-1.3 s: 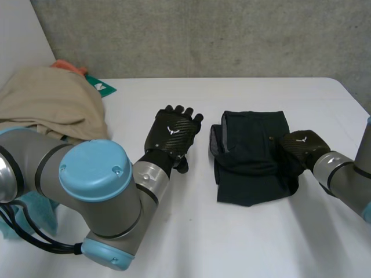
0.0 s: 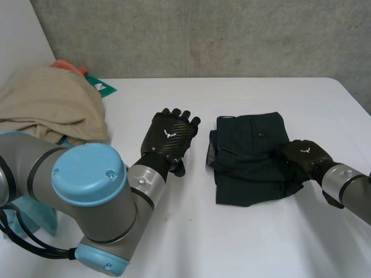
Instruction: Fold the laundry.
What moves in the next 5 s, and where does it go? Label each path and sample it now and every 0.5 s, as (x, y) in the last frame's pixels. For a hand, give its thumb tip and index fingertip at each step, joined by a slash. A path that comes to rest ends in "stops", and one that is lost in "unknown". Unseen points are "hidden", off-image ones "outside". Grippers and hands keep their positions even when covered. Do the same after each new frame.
folded black shorts: (253, 158) (279, 142) (305, 126) (327, 138) stops
left robot hand: (181, 174)/(198, 120) (180, 175)/(196, 121) (179, 176)/(194, 122) (179, 176)/(194, 122) (175, 153)/(190, 91) (111, 125)/(111, 58) (101, 133)/(100, 68) (105, 119)/(105, 47) (115, 115)/(115, 42) (114, 117)/(113, 45) (114, 119)/(112, 49)
right robot hand: (289, 174)/(279, 153) (312, 143)/(303, 123) (334, 112)/(328, 93) (366, 145)/(361, 123) outside (267, 131)/(266, 69) (272, 129)/(270, 66) (270, 123)/(266, 58) (261, 127)/(254, 61) (256, 129)/(248, 63) (254, 130)/(245, 64)

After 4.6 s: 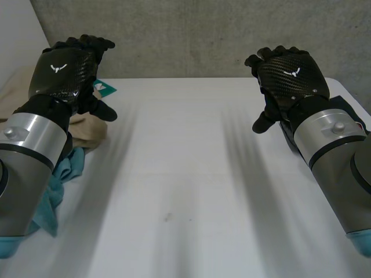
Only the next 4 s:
beige shorts: (53, 107) (53, 107) (53, 107) (53, 107) (91, 121) (158, 182) (127, 173) (141, 162) (171, 65)
left robot hand: (114, 117)/(113, 45) (114, 120)/(112, 50) (112, 122)/(110, 54) (65, 133)/(69, 85) (120, 127)/(128, 94) (182, 186)/(201, 137) (113, 153)/(116, 102) (104, 153)/(106, 125) (60, 28)/(53, 12)
right robot hand: (255, 130)/(246, 64) (254, 130)/(245, 64) (253, 131)/(243, 65) (253, 132)/(242, 66) (262, 126)/(253, 60) (268, 129)/(257, 67) (241, 164)/(221, 114) (197, 139)/(184, 97) (237, 32)/(239, 12)

